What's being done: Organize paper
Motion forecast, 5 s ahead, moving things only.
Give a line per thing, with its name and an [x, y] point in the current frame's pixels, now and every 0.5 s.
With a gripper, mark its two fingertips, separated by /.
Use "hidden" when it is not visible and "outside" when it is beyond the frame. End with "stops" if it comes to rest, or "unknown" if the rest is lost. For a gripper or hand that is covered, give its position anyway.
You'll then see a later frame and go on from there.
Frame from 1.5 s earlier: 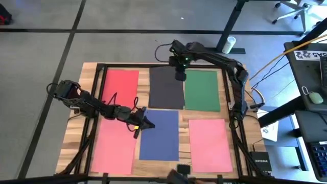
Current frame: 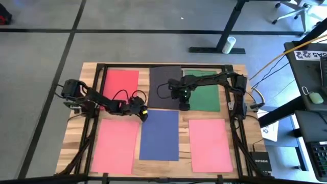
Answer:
blue paper sheet: [160, 135] [160, 135] [160, 135] [160, 135] [160, 135] [161, 134] [163, 132] [165, 131] [166, 133] [168, 139] [167, 146]
left gripper: [145, 117]/[146, 114] [145, 117]/[146, 114] [145, 117]/[146, 114] [145, 117]/[146, 114] [145, 117]/[146, 114] [145, 117]/[146, 114] [145, 117]/[146, 114] [145, 117]/[146, 114] [146, 118]/[147, 115] [148, 119]/[149, 117] [148, 124]/[149, 122]
right gripper: [178, 100]/[178, 96] [177, 102]/[177, 99] [177, 105]/[177, 102] [176, 106]/[176, 103] [176, 108]/[176, 104] [175, 108]/[175, 105] [175, 106]/[175, 104] [175, 106]/[175, 103] [176, 108]/[176, 105] [176, 114]/[176, 111] [176, 118]/[176, 116]

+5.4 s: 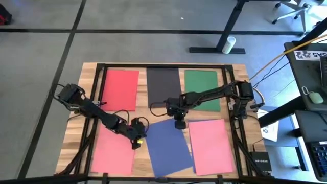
blue paper sheet: [167, 146] [165, 144] [163, 141] [163, 141] [165, 141] [166, 142] [166, 142] [166, 142] [166, 142] [167, 138] [165, 138]
left gripper: [145, 137]/[146, 135] [143, 133]/[144, 131] [142, 130]/[143, 127] [142, 129]/[143, 127] [141, 131]/[142, 128] [140, 128]/[141, 126] [142, 124]/[143, 121] [144, 124]/[144, 121] [144, 130]/[145, 127] stops
right gripper: [175, 117]/[175, 114] [176, 118]/[176, 116] [177, 120]/[177, 118] [178, 123]/[178, 120] [179, 121]/[179, 118] [180, 121]/[180, 119] [180, 122]/[180, 119] [181, 124]/[181, 121] [182, 130]/[182, 128] [186, 142]/[186, 139] [185, 147]/[185, 144]

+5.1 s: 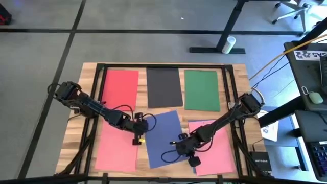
right gripper: [184, 147]/[184, 145] [180, 136]/[180, 134] [176, 119]/[176, 117] [176, 114]/[176, 111] [176, 115]/[176, 112] [177, 116]/[177, 114] [177, 117]/[177, 114] [177, 117]/[177, 115] [177, 117]/[177, 115] [177, 118]/[177, 116] [181, 123]/[181, 121]

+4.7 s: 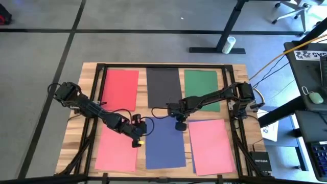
light pink paper sheet: [211, 147] [211, 147] [211, 147] [211, 147] [211, 147] [211, 147] [211, 146] [211, 146] [208, 145] [200, 143] [194, 144]
left gripper: [145, 133]/[145, 130] [144, 135]/[145, 133] [144, 138]/[145, 135] [144, 139]/[145, 136] [144, 139]/[145, 136] [144, 139]/[145, 136] [144, 139]/[145, 136] [145, 140]/[146, 137] [152, 139]/[153, 137] [162, 134]/[163, 132] [169, 132]/[170, 127]
right gripper: [176, 119]/[176, 116] [184, 127]/[184, 123] [191, 135]/[191, 131] [191, 130]/[191, 125] [190, 123]/[190, 119] [190, 122]/[189, 119] [190, 122]/[189, 120] [189, 122]/[188, 121] [185, 122]/[185, 120] [180, 121]/[180, 120] [177, 122]/[177, 121]

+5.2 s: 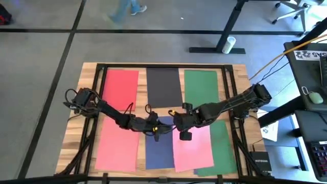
light pink paper sheet: [192, 144] [189, 144] [186, 141] [183, 136] [182, 136] [180, 136] [177, 136] [174, 138] [174, 139] [167, 141] [149, 144]
left gripper: [171, 131]/[172, 125] [173, 130]/[173, 124] [173, 129]/[173, 124] [169, 127]/[170, 125] [167, 127]/[168, 126] [166, 128]/[166, 126] [165, 129]/[166, 127] [164, 130]/[165, 129] [164, 131]/[165, 129] [158, 130]/[159, 128] [142, 128]/[142, 127]
right gripper: [176, 123]/[176, 121] [175, 122]/[174, 121] [174, 122]/[173, 120] [174, 120]/[173, 118] [174, 120]/[173, 118] [176, 122]/[175, 118] [179, 120]/[178, 114] [181, 117]/[181, 111] stops

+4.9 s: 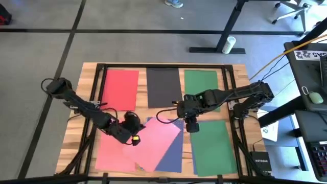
light pink paper sheet: [151, 144] [139, 144] [132, 143] [125, 143] [123, 143] [121, 144] [119, 144] stops
left gripper: [145, 128]/[145, 126] [129, 131]/[130, 130] [121, 133]/[121, 131] [112, 134]/[112, 132] [109, 135]/[109, 134] [106, 136]/[106, 135] [104, 137]/[104, 135] [103, 138]/[104, 136] [104, 138]/[104, 136] [105, 139]/[104, 135] [111, 139]/[110, 135]
right gripper: [182, 116]/[181, 110] [182, 116]/[181, 110] [182, 116]/[181, 110] [182, 116]/[181, 110] [182, 116]/[181, 110] [182, 116]/[181, 110] [182, 116]/[181, 110] [182, 116]/[181, 110] [182, 116]/[181, 110] [182, 116]/[182, 110] [186, 125]/[186, 119]

